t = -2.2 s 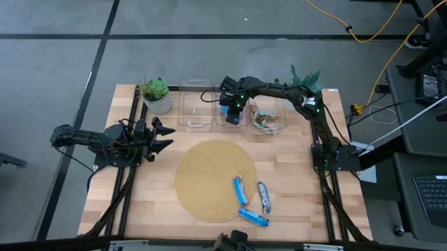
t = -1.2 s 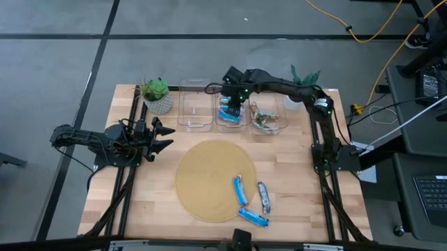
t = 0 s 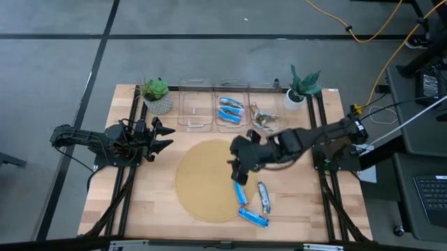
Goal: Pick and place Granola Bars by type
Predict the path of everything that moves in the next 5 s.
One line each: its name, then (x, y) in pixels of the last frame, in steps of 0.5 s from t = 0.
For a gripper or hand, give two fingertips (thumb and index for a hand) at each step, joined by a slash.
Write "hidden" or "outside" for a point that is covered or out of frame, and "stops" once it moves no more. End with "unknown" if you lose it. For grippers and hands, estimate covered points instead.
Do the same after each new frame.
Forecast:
blue granola bar: (240, 190) (240, 190) (240, 190) (240, 190) (240, 190) (240, 190) (241, 191) (240, 191) (235, 187) (228, 169) (230, 138)
robot's right gripper: (228, 161)/(231, 153) (245, 186)/(248, 178) (259, 199)/(264, 192) (239, 204)/(244, 197) (234, 191)/(243, 183) (237, 191)/(245, 184) (237, 191)/(245, 184) (239, 190)/(242, 188) (235, 189)/(236, 188) (224, 167)/(226, 166) (225, 133)/(226, 132)

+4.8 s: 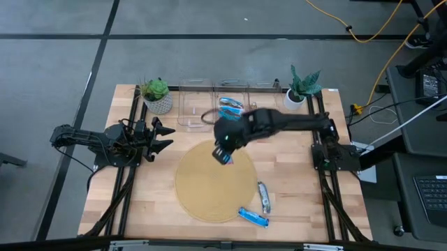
blue granola bar: (226, 151) (235, 121) (239, 101) (237, 101) (233, 110) (231, 116) (229, 121) stops
human hand: outside outside outside (267, 249)/(280, 243) (244, 248)/(266, 234) (243, 249)/(265, 239) (244, 250)/(264, 245) (247, 250)/(264, 246) (242, 245)/(268, 248) outside outside
robot's right gripper: (221, 147)/(222, 146) (235, 120)/(236, 119) (239, 100)/(239, 98) (235, 103)/(233, 102) (231, 111)/(230, 110) (228, 116)/(227, 115) (227, 121)/(226, 120) (227, 122)/(226, 120) (230, 117)/(228, 109) (228, 105)/(228, 97) (233, 114)/(234, 106)

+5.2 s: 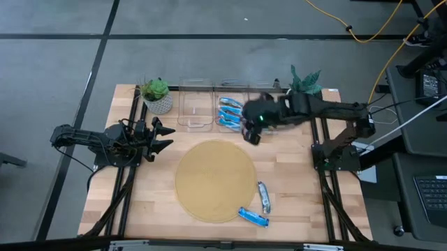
silver and dark blue granola bar: (264, 197) (264, 197) (264, 197) (264, 197) (264, 197) (263, 197) (262, 197) (255, 187) (244, 169) (232, 152) (220, 140)
robot's right gripper: (243, 123)/(246, 116) (257, 154)/(261, 147) (260, 174)/(265, 167) (258, 189)/(264, 184) (257, 192)/(266, 187) (256, 193)/(268, 187) (261, 191)/(267, 188) (259, 191)/(260, 190) (247, 162)/(249, 160) (234, 142)/(235, 141) (206, 131)/(206, 130)

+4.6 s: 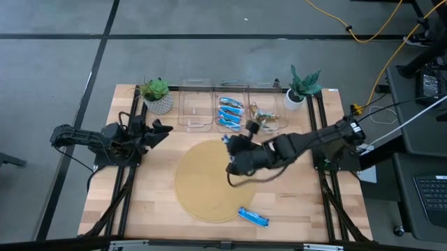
silver and dark blue granola bar: (230, 149) (217, 138) (205, 127) (196, 125) (190, 128) (189, 128) (188, 126) (187, 125) (187, 115) (188, 100) (191, 97)
robot's left gripper: (173, 128)/(169, 134) (182, 132)/(179, 140) (194, 137)/(192, 147) (194, 124)/(194, 138) (199, 125)/(199, 138) (200, 134)/(200, 136) (197, 132)/(197, 133) (195, 132)/(195, 133) (196, 128)/(196, 129) (194, 107)/(194, 108) (200, 98)/(201, 99)
robot's right gripper: (228, 141)/(229, 139) (203, 129)/(203, 127) (195, 117)/(195, 115) (190, 118)/(191, 116) (184, 124)/(184, 122) (184, 125)/(184, 122) (188, 130)/(187, 122) (220, 118)/(221, 109) (256, 121)/(257, 114) (281, 128)/(281, 123) (278, 132)/(279, 128)

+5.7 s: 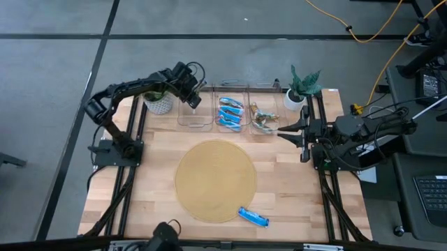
silver and dark blue granola bar: (196, 93) (196, 96) (196, 99) (196, 102) stops
robot's left gripper: (197, 100)/(198, 101) (195, 106)/(195, 107) (192, 108)/(193, 109) (194, 99)/(198, 102) (198, 90)/(201, 95) (184, 88)/(187, 94) (168, 100)/(171, 106) (168, 110)/(170, 116) (168, 112)/(170, 119) stops
robot's right gripper: (278, 134)/(278, 130) (278, 134)/(278, 130) (278, 134)/(278, 130) (278, 134)/(278, 130) (273, 146)/(273, 141) (264, 172)/(262, 168) (266, 204)/(264, 199) (258, 223)/(258, 221) (249, 230)/(254, 220) (248, 223)/(255, 211) (254, 217)/(255, 214)

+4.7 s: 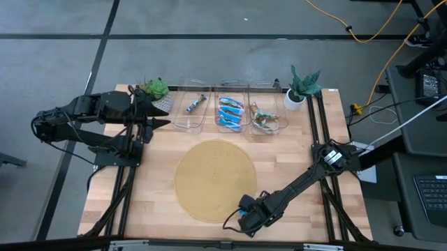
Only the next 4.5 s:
blue granola bar: (254, 217) (255, 214) (255, 200) (249, 181) (233, 164) (224, 149) (220, 141) (216, 138) (210, 139) (208, 138)
robot's left gripper: (169, 115)/(170, 121) (169, 114)/(171, 120) (170, 115)/(171, 122) (177, 126)/(177, 133) (189, 140)/(187, 147) (200, 140)/(197, 152) (208, 131)/(206, 147) (213, 128)/(211, 145) (218, 132)/(214, 148) (218, 136)/(216, 144)
robot's right gripper: (250, 221)/(255, 212) (256, 217)/(256, 216) (256, 206)/(256, 205) (247, 183)/(247, 182) (230, 166)/(231, 164) (220, 153)/(220, 151) (215, 140)/(215, 139) (212, 139)/(213, 138) (205, 140)/(205, 139) (203, 140)/(203, 138)

